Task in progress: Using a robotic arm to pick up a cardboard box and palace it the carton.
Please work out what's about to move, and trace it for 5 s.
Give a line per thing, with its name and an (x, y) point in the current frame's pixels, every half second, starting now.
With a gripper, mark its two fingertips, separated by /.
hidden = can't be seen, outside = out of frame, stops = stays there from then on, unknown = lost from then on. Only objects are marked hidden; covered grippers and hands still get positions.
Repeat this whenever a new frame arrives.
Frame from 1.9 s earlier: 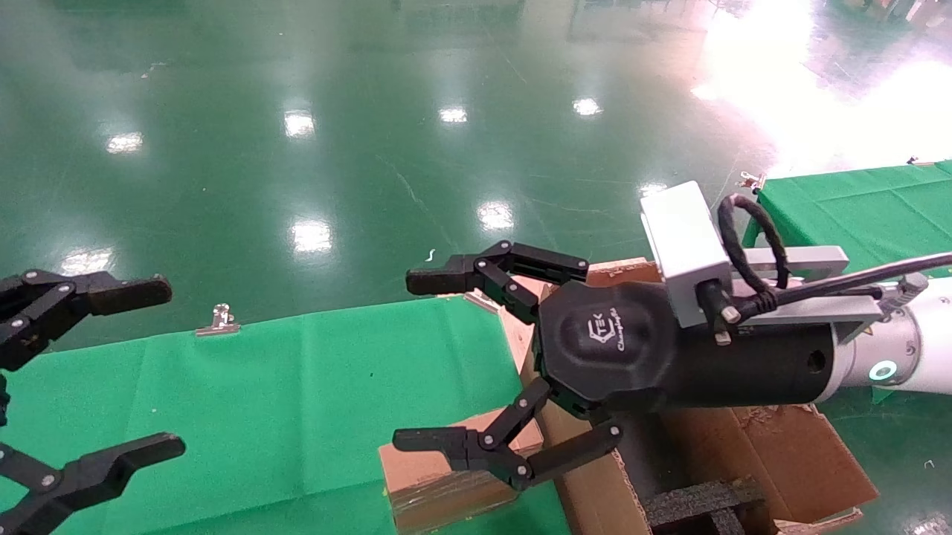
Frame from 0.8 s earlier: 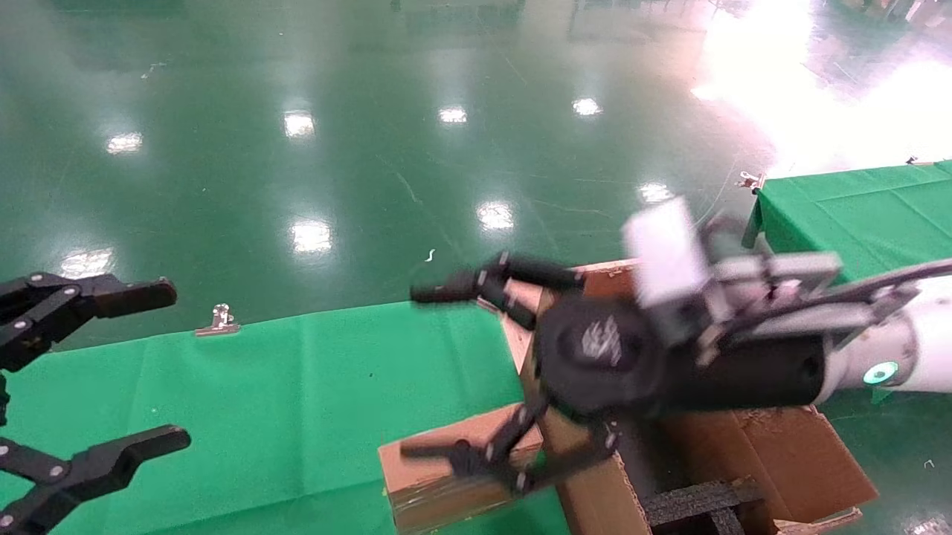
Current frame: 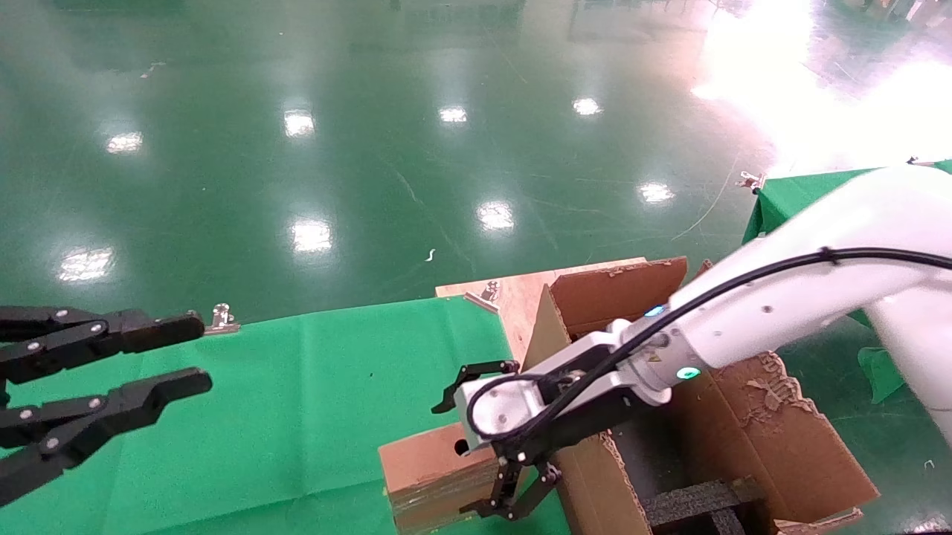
small cardboard box: (458, 470) (458, 470) (458, 470) (459, 473) (460, 415) (483, 305) (592, 259) (728, 279) (756, 306) (778, 340) (790, 345)
robot's left gripper: (90, 403)/(84, 345) (94, 382)/(91, 362) (92, 394)/(88, 351) (79, 429)/(70, 328) (62, 455)/(52, 316) stops
robot's right gripper: (469, 503)/(443, 425) (486, 489)/(454, 421) (482, 487)/(454, 426) (472, 477)/(455, 439) (464, 415)/(453, 386) (497, 268)/(489, 234) (623, 236)/(620, 204) (770, 282)/(771, 253) (790, 302)/(793, 276) (801, 318)/(815, 301) (800, 322)/(818, 309)

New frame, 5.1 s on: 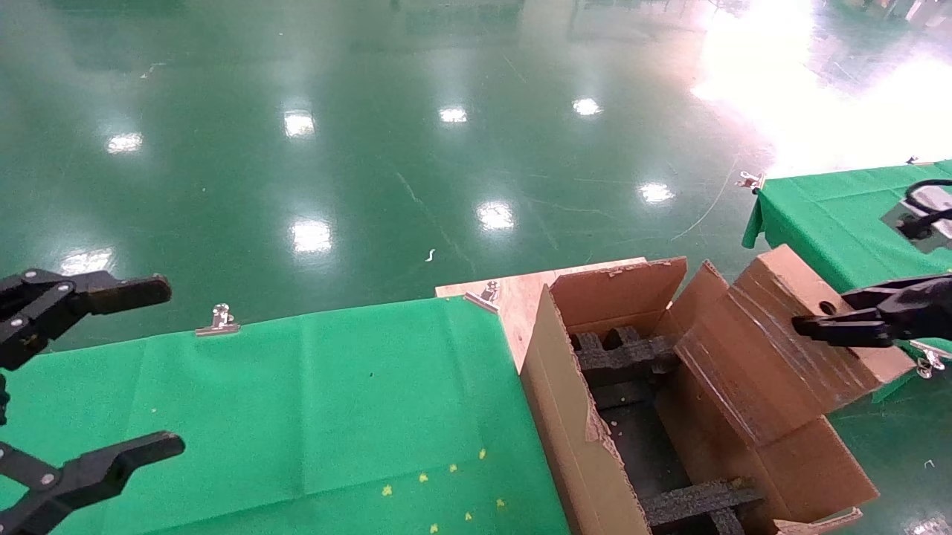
small cardboard box: (791, 345) (767, 366) (746, 386) (734, 396) (723, 407) (715, 414) (712, 417) (705, 426) (694, 439) stops
robot's right gripper: (799, 324)/(816, 312) (773, 349)/(788, 343) (751, 363)/(765, 358) (734, 373)/(747, 369) (720, 387)/(730, 383) (713, 400)/(723, 396) (712, 401)/(722, 397) (708, 394)/(729, 385) (679, 323)/(716, 305) (635, 255)/(679, 228) (607, 267)/(649, 238)

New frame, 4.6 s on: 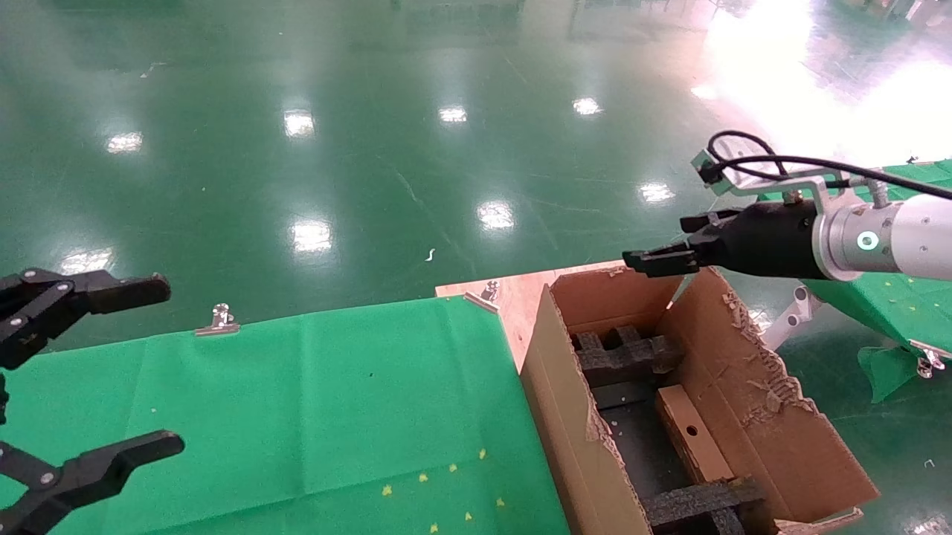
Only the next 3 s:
robot's right gripper: (632, 254)/(676, 227) (594, 273)/(634, 243) (516, 312)/(549, 271) (448, 352)/(472, 292) (402, 399)/(415, 303) (401, 435)/(404, 304) (400, 433)/(404, 305)

